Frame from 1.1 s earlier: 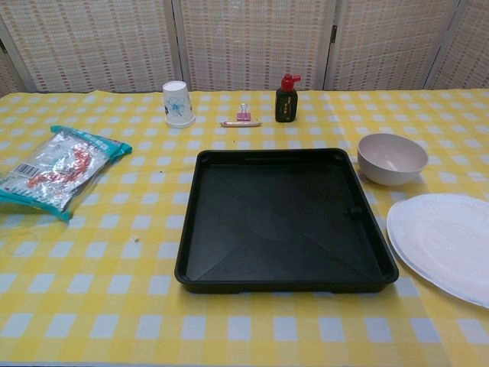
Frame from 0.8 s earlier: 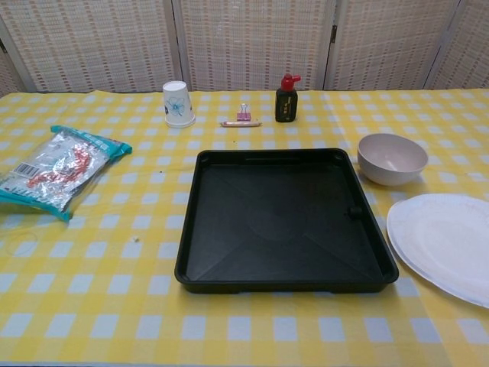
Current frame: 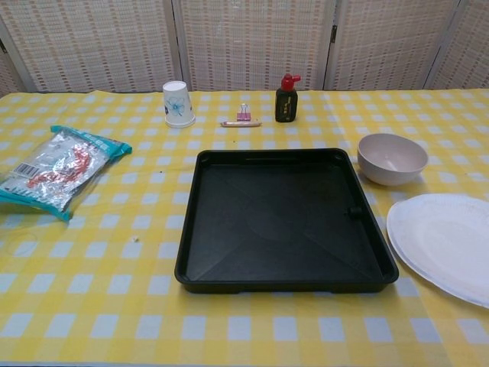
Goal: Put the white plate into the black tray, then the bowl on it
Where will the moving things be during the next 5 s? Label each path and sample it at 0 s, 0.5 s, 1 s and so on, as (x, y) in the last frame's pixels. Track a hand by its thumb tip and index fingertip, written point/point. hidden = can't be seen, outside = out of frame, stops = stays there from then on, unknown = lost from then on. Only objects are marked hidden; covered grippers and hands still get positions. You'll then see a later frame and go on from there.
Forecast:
white paper plate: (468, 251) (468, 251) (468, 251) (468, 251) (466, 250) (468, 240) (475, 217) (413, 130) (310, 165) (272, 180) (267, 194)
right robot hand: outside outside outside (487, 306)/(487, 284) (487, 302)/(487, 287) (487, 294)/(487, 280) outside (468, 112)/(461, 106) (340, 154)/(335, 148) (305, 189)/(292, 174) (315, 221)/(289, 175)

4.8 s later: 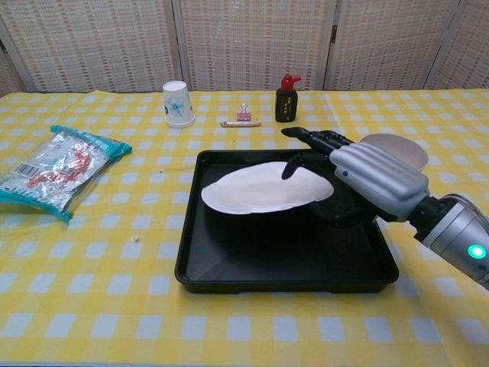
white paper plate: (267, 188) (267, 203) stops
beige bowl: (392, 159) (392, 159) (392, 159) (392, 159) (390, 156) (379, 142) (341, 136) (278, 163) (272, 174) (261, 180) (259, 182)
right robot hand: (312, 208)/(284, 178) (319, 239)/(295, 171) (377, 190)/(359, 115) (431, 176)/(419, 151) (409, 177)/(405, 162) (390, 172)/(393, 163) (354, 166)/(356, 157) (294, 191)/(295, 182) (289, 200)/(289, 192) (290, 205)/(280, 193) (303, 194)/(283, 155)

